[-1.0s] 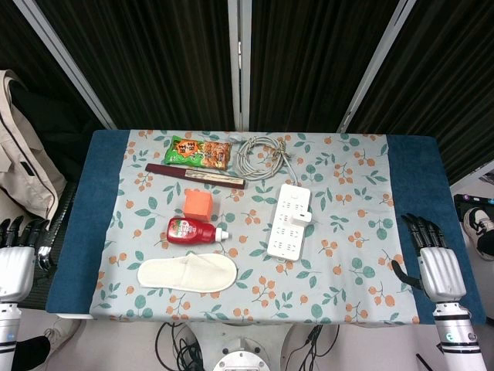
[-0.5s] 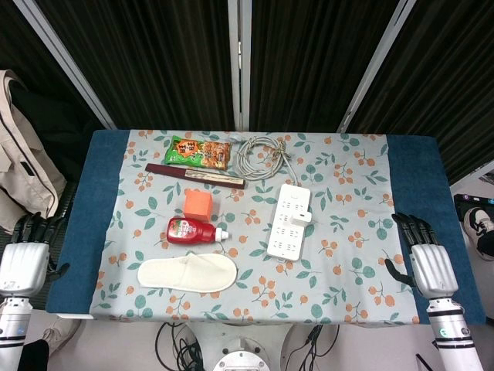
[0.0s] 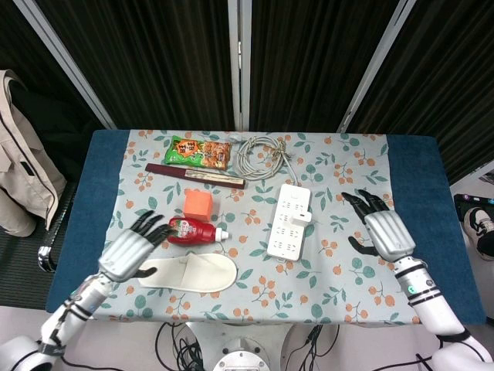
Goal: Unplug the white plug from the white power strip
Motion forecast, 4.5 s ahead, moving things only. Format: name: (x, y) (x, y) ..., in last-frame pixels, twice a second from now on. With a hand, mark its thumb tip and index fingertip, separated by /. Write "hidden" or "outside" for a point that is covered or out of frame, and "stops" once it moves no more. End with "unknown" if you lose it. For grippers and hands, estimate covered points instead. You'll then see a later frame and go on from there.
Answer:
white plug: (302, 218) (302, 218) hidden hidden hidden (305, 217) (316, 216) (339, 216) (344, 228) (344, 230)
left robot hand: (156, 269)/(177, 229) (235, 279)/(267, 253) (257, 284)/(289, 259) (259, 282)/(291, 257) (261, 281)/(292, 256) (262, 280)/(292, 254) (256, 272)/(285, 244) (243, 255)/(269, 224) (187, 226)/(200, 186) (95, 231)/(88, 187)
right robot hand: (349, 237)/(342, 193) (306, 225)/(290, 186) (296, 226)/(279, 192) (295, 225)/(284, 207) (296, 224)/(291, 217) (299, 224)/(294, 217) (310, 223)/(306, 216) (333, 222)/(330, 216) (341, 224)/(334, 191) (383, 235)/(388, 192)

